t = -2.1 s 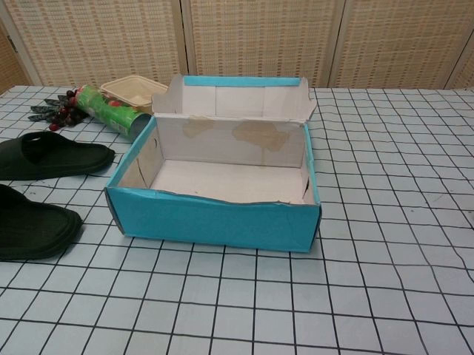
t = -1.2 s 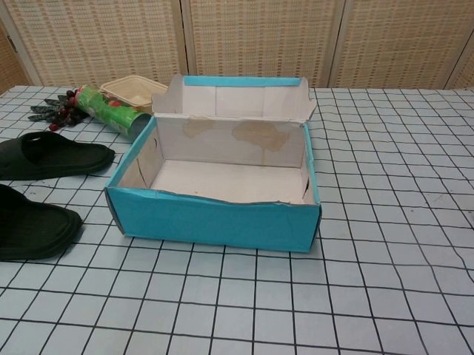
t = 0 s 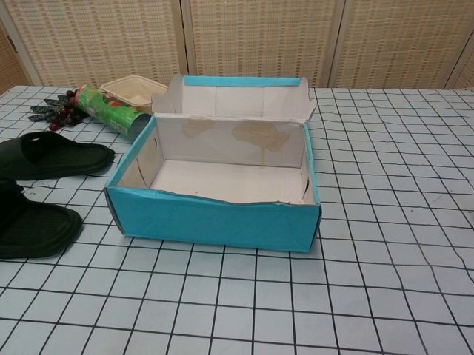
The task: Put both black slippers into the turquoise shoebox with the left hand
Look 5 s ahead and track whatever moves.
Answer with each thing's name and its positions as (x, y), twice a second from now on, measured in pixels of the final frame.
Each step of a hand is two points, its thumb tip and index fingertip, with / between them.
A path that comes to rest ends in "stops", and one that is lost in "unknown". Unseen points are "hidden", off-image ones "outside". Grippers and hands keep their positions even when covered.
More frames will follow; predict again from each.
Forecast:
black slipper: (31, 223) (29, 221) (28, 209) (28, 180) (52, 123) (152, 87) (231, 118) (231, 140) (224, 158) (224, 176) (238, 181)
turquoise shoebox: (219, 169) (219, 169) (219, 169) (219, 169) (219, 169) (219, 169) (219, 169) (219, 169) (217, 167) (216, 165) (235, 175)
left robot hand: (0, 229)/(23, 189) (0, 229)/(21, 194) outside outside outside (102, 119)/(159, 70) (194, 142)/(236, 103) (207, 154)/(238, 129) (200, 174)/(230, 149) (203, 186)/(231, 164) (215, 189)/(264, 134)

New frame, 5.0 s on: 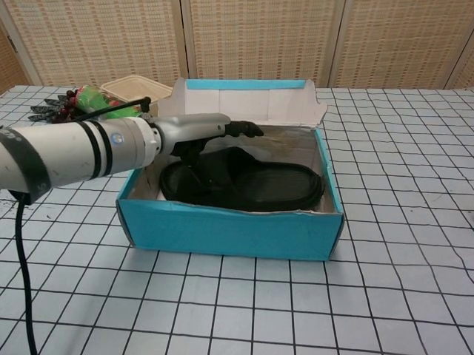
black slipper: (49, 157) (49, 157) (49, 157) (49, 157) (49, 157) (48, 156) (46, 137) (56, 98) (116, 80) (189, 111) (217, 145)
left robot hand: (215, 189)/(264, 134) (224, 136)/(257, 78) (90, 132)/(118, 84) (30, 162)/(65, 116) (13, 174)/(50, 131) (15, 175)/(51, 135) (9, 155)/(45, 120) (17, 120)/(57, 79) (68, 104)/(121, 57) (131, 130)/(192, 89) (163, 160)/(217, 124)

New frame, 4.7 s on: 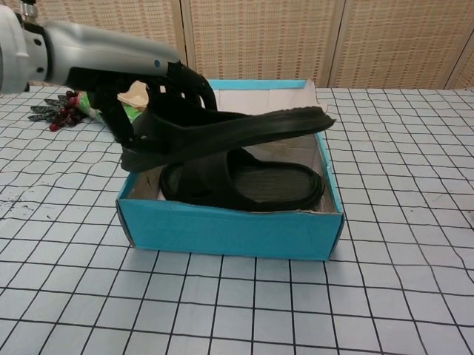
black slipper: (238, 181) (237, 181) (233, 180) (223, 177) (217, 176) (231, 179) (243, 181) (244, 182) (244, 182) (244, 182) (238, 185)
black slipper: (213, 132) (220, 154) (224, 175) (215, 187) (208, 189) (219, 190) (227, 188) (227, 188) (227, 188) (227, 190) (217, 202)
turquoise shoebox: (235, 175) (230, 174) (224, 172) (212, 167) (208, 164) (227, 169) (241, 173) (242, 173) (242, 173) (242, 173) (237, 177)
left robot hand: (157, 147)/(216, 110) (168, 168)/(218, 134) (175, 187)/(218, 156) (172, 196)/(209, 172) (174, 197)/(210, 179) (177, 198)/(222, 163) (173, 192)/(228, 145) (180, 174)/(237, 123) (224, 187)/(279, 134) (239, 207)/(294, 157) (234, 226)/(276, 189)

